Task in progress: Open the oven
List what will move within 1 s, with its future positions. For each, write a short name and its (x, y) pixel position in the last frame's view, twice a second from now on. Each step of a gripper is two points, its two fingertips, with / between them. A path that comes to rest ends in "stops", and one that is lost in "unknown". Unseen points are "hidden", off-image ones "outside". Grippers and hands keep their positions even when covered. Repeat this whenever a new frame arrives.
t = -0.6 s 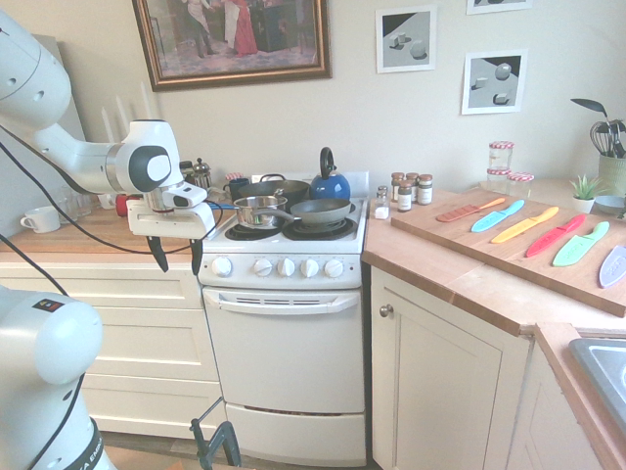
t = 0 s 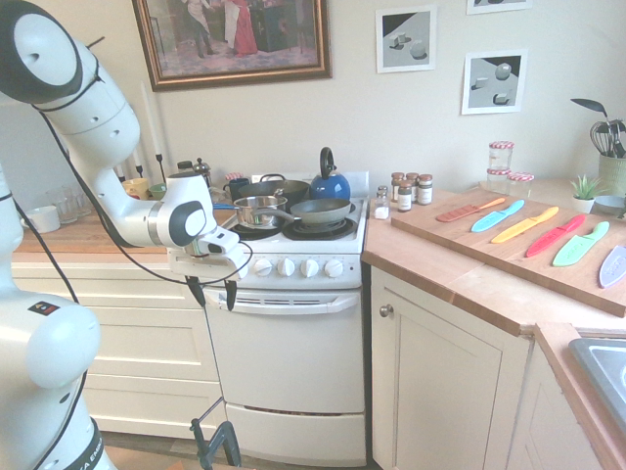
robot gripper: (203, 306)/(230, 310) (237, 284)/(260, 287) (246, 304)/(271, 305)

